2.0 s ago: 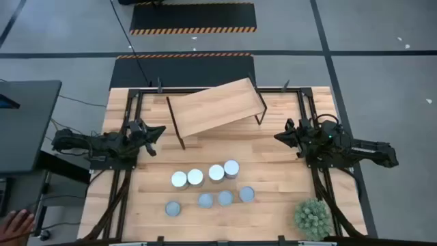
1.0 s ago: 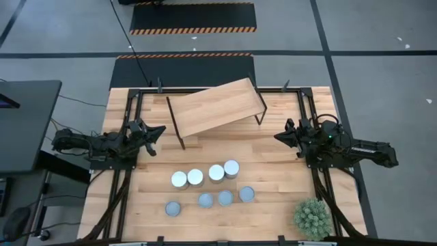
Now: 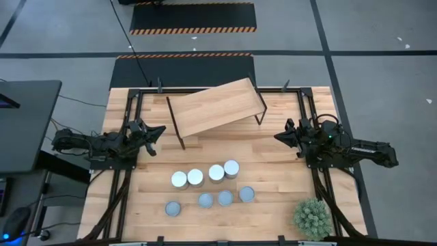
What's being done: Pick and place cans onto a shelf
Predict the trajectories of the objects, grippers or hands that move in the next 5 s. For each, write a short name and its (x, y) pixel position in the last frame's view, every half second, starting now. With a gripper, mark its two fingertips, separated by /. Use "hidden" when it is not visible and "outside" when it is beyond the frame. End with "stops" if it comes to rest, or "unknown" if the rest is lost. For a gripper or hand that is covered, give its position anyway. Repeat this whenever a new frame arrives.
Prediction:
robot's left gripper: (166, 127)/(166, 127) (156, 115)/(156, 115) (158, 116)/(158, 116) (161, 123)/(161, 123) (156, 118)/(156, 119) (167, 118)/(166, 121) (178, 121)/(178, 127) (183, 150)/(184, 160) (178, 174)/(180, 186) (180, 171)/(180, 190) (180, 170)/(182, 189)
robot's right gripper: (274, 136)/(274, 136) (274, 136)/(274, 136) (274, 135)/(274, 135) (290, 120)/(290, 120) (297, 107)/(296, 107) (289, 109)/(288, 108) (275, 117)/(274, 117) (264, 126)/(263, 124) (259, 131)/(258, 130) (256, 132)/(255, 131) (255, 133)/(254, 131)

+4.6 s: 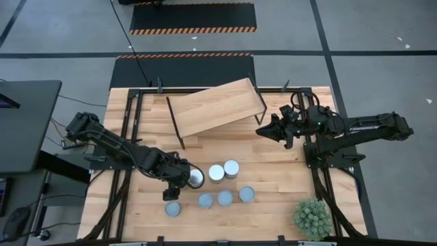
can with green label and silver lid: (180, 181) hidden hidden hidden hidden (183, 154) (188, 125) (184, 103) (181, 93) (179, 92) (178, 95)
robot's left gripper: (180, 171)/(180, 190) (180, 170)/(183, 189) (179, 172)/(183, 190) (179, 174)/(182, 189) (171, 167)/(172, 181) (182, 144)/(180, 160) (186, 116)/(185, 131) (181, 93)/(182, 107) (179, 80)/(180, 94) (172, 88)/(174, 100) (174, 90)/(175, 103)
robot's right gripper: (256, 132)/(255, 131) (255, 133)/(254, 131) (255, 132)/(254, 131) (255, 132)/(254, 131) (255, 132)/(254, 131) (255, 131)/(254, 130) (255, 129)/(254, 128) (254, 127)/(254, 126) (254, 121)/(254, 120) (254, 117)/(254, 116) (254, 117)/(254, 116)

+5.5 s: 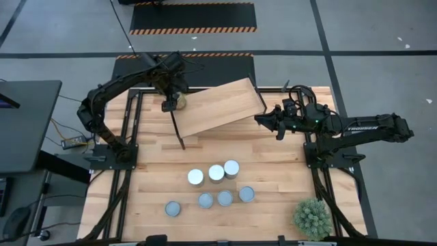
robot's left gripper: (175, 91)/(176, 105) (175, 91)/(177, 104) (175, 88)/(177, 105) (178, 90)/(177, 105) (181, 91)/(177, 106) (182, 89)/(181, 106) (183, 88)/(183, 106) (183, 80)/(188, 98) (176, 77)/(184, 94) (177, 92)/(173, 107) (178, 92)/(173, 102)

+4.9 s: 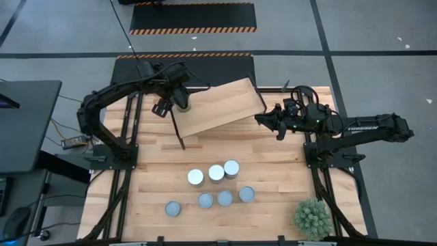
robot's left gripper: (179, 93)/(173, 103) (177, 92)/(172, 99) (176, 93)/(172, 100) (176, 94)/(173, 99) (175, 97)/(173, 99) (176, 100)/(175, 102) (178, 101)/(177, 101) (178, 102)/(178, 102) (181, 101)/(181, 102) stops

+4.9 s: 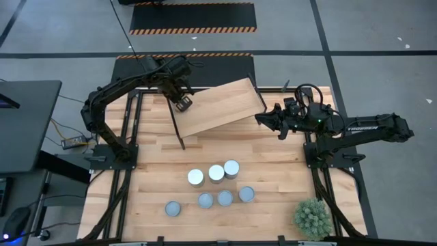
robot's left gripper: (180, 98)/(181, 99) (182, 97)/(186, 103) (182, 83)/(187, 91) (172, 79)/(175, 90) (176, 83)/(179, 90) (174, 83)/(176, 88) (174, 84)/(175, 90) stops

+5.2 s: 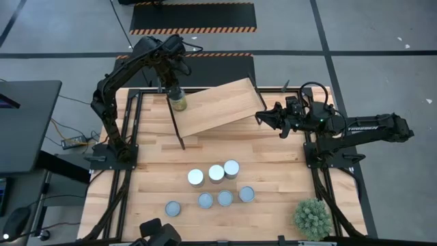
robot's left gripper: (175, 86)/(175, 88) (175, 88)/(175, 88) (175, 88)/(176, 88) (173, 86)/(175, 88) (180, 80)/(183, 83) (190, 87)/(193, 96) (188, 90)/(191, 98) (201, 92)/(203, 100) (209, 135)/(209, 145) (203, 162)/(204, 172) (197, 174)/(199, 182)
robot's right gripper: (256, 114)/(256, 113) (256, 114)/(256, 113) (256, 114)/(256, 113) (256, 114)/(256, 113) (256, 114)/(256, 113) (256, 114)/(256, 113) (256, 114)/(256, 112) (256, 113)/(256, 112) (255, 124)/(254, 123) (255, 128)/(255, 127) (255, 129)/(255, 127)

